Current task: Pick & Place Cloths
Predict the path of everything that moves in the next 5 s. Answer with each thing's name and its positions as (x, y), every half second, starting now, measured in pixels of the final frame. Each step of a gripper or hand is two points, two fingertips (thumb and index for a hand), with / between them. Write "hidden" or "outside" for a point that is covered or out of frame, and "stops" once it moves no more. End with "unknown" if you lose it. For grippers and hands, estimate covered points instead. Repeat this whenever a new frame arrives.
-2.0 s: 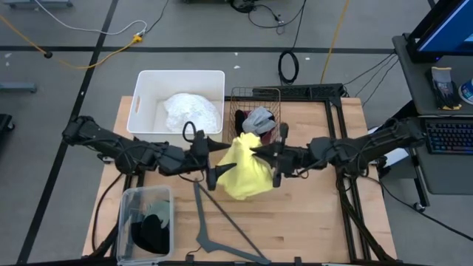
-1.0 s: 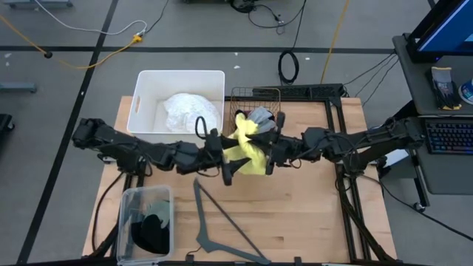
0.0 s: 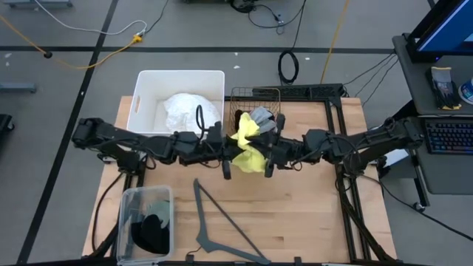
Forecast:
yellow cloth: (248, 145) (232, 139) (200, 107) (176, 78) (178, 81) (183, 94) (184, 103) (186, 109) stops
robot's left gripper: (251, 142)/(251, 142) (231, 139)/(231, 139) (191, 98)/(191, 99) (171, 67)/(171, 67) (181, 73)/(182, 73) (186, 83)/(186, 83) (186, 97)/(186, 97) (190, 109)/(190, 109) (188, 113)/(193, 112) (186, 115)/(198, 114) (184, 89)/(195, 92)
robot's right gripper: (245, 142)/(245, 141) (259, 133)/(263, 124) (278, 119)/(286, 109) (278, 118)/(286, 108) (282, 113)/(290, 103) (299, 115)/(307, 104) (310, 128)/(314, 116) stops

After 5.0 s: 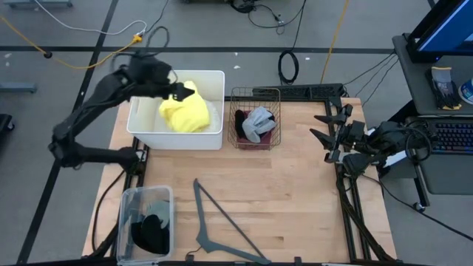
robot's left gripper: (184, 89)/(195, 92) (171, 91)/(180, 102) (184, 116)/(186, 134) (178, 129)/(177, 147) (181, 146)/(176, 165) (185, 153)/(179, 171) (187, 154)/(182, 171) stops
robot's right gripper: (310, 129)/(314, 117) (309, 129)/(314, 117) (309, 127)/(313, 117) (320, 130)/(323, 120) (319, 135)/(321, 125) (318, 139)/(320, 130) (303, 161)/(303, 152) (298, 168)/(297, 160) stops

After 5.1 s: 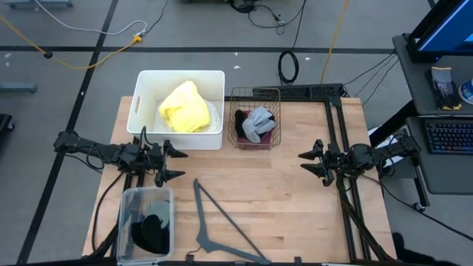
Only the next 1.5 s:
blue-gloved hand: outside (442, 187)/(422, 183) (439, 182)/(419, 178) (435, 175)/(415, 172)

